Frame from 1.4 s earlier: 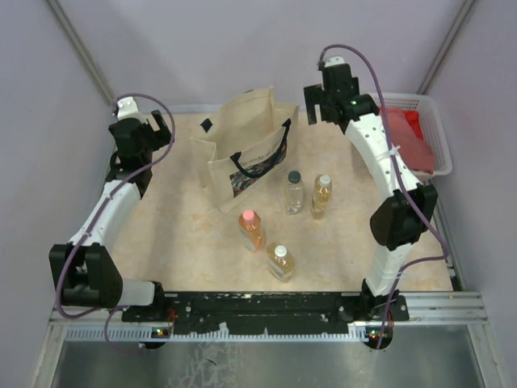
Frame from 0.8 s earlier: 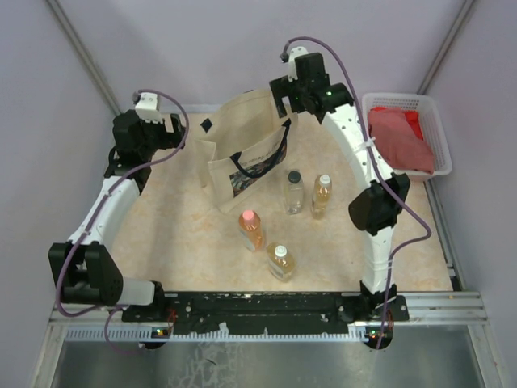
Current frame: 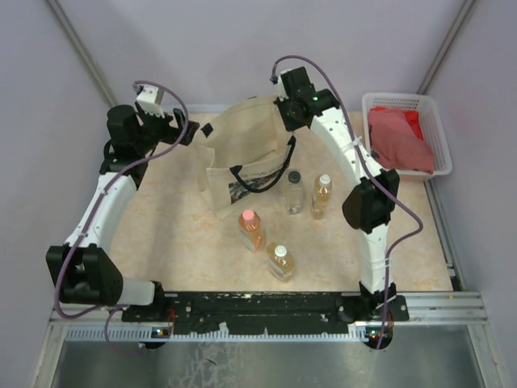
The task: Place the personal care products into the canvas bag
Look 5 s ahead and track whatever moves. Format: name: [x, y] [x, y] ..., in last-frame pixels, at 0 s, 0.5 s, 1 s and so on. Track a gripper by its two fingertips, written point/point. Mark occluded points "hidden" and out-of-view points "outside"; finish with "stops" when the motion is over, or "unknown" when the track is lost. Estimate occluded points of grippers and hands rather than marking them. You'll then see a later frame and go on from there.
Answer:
slim amber bottle with white cap: [322, 196] [322, 196] [322, 196] [322, 196] [322, 196] [322, 196] [323, 193] [333, 131] [290, 108] [263, 119] [267, 133]
robot's left gripper: [174, 118]/[198, 123] [186, 122]/[207, 128] [189, 125]/[210, 132] [200, 131]/[212, 136] [213, 135]/[213, 135] stops
robot's right gripper: [289, 127]/[290, 127] [271, 148]/[294, 138] [292, 140]/[323, 132] [314, 163]/[346, 161] [317, 188]/[348, 187] [314, 197]/[340, 196] [321, 190]/[337, 189] [333, 142]/[351, 140] [282, 96]/[299, 89] [250, 131]/[265, 122] [261, 150]/[274, 142]

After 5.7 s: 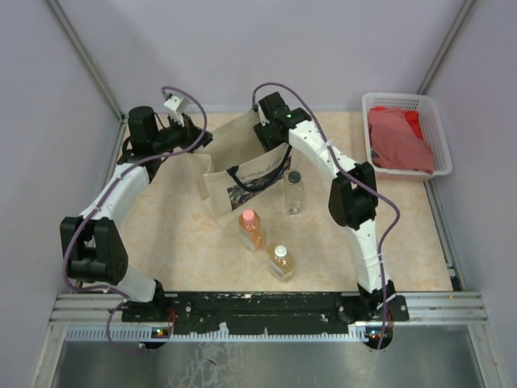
clear bottle with dark cap: [293, 192] [293, 192] [293, 192] [293, 192] [296, 193] [308, 193] hidden [290, 110] [263, 134] [256, 152] [258, 157]
robot's right gripper: [271, 152]/[283, 146] [265, 148]/[284, 139] [274, 117]/[306, 108] [285, 177]/[314, 168] [288, 186]/[306, 180] [302, 184]/[316, 180] [337, 116]/[354, 112] [277, 95]/[292, 86] [250, 121]/[263, 112] [245, 145]/[256, 138] [257, 143]/[268, 138]

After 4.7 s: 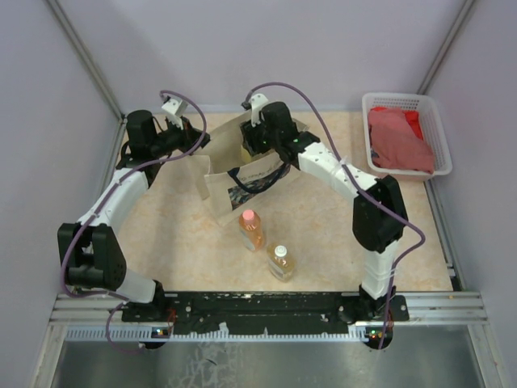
clear bottle with dark cap: [255, 157] [261, 158] [263, 160] hidden hidden [265, 162] [263, 162] [263, 162] [263, 162] [263, 162] hidden
orange bottle with pink cap: [251, 231] [251, 231] [251, 231] [251, 231] [251, 231] [251, 231] [251, 231] [251, 231] [255, 226] [253, 193] [241, 147]
robot's right gripper: [246, 144]/[257, 137] [259, 144]/[270, 138] [254, 144]/[272, 135] [240, 141]/[265, 124] [250, 182]/[274, 158] [246, 221]/[263, 194] [239, 231]/[254, 206] [241, 233]/[252, 214] [244, 230]/[254, 216] [242, 190]/[254, 176] [245, 127]/[260, 116]

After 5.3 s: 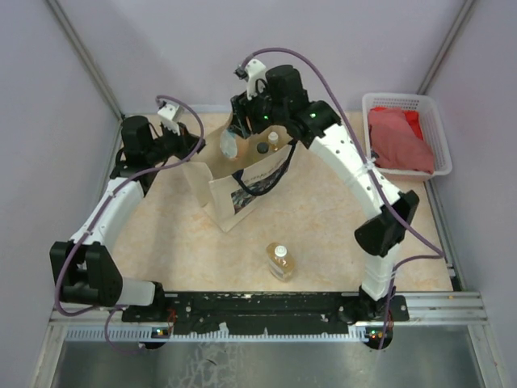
orange bottle with pink cap: [234, 141] [239, 155] [241, 163] [238, 170] [243, 171] [248, 171] stops
wide amber bottle with white cap: [280, 262] [280, 262] [280, 262] [280, 262] [280, 262] [280, 262] [280, 262] [280, 262] [280, 260] [280, 257] [278, 217]
robot's right gripper: [230, 127]/[243, 118] [233, 150]/[245, 142] [237, 162]/[248, 151] [239, 168]/[250, 159] [229, 163]/[251, 147] [250, 165]/[274, 145] [263, 239]/[281, 215] [273, 262]/[291, 236] [273, 266]/[286, 244] [274, 263]/[283, 247] [268, 215]/[281, 201]

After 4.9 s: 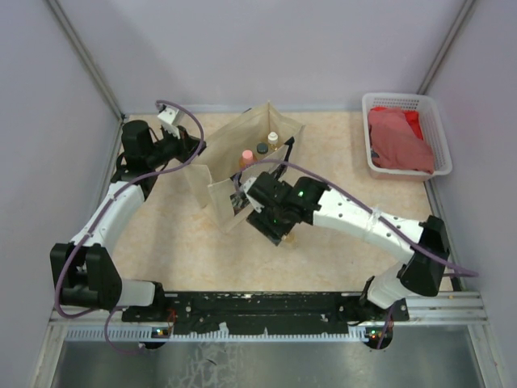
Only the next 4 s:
wide amber bottle with white cap: [281, 230] [267, 159] [239, 148] [229, 160] [226, 172] [222, 181] [220, 189] stops
robot's left gripper: [204, 142]/[205, 142] [204, 143]/[204, 143] [204, 142]/[204, 142] [204, 143]/[204, 143] [204, 143]/[204, 143] [205, 143]/[205, 143] [204, 141]/[205, 141] [192, 125]/[211, 135] [172, 107]/[196, 110]
robot's right gripper: [273, 236]/[285, 221] [262, 145]/[278, 134] [230, 128]/[244, 119] [215, 138]/[228, 131] [225, 168]/[237, 161] [215, 178]/[226, 168] [209, 151]/[233, 134] [283, 93]/[314, 87] [327, 94]/[357, 95]

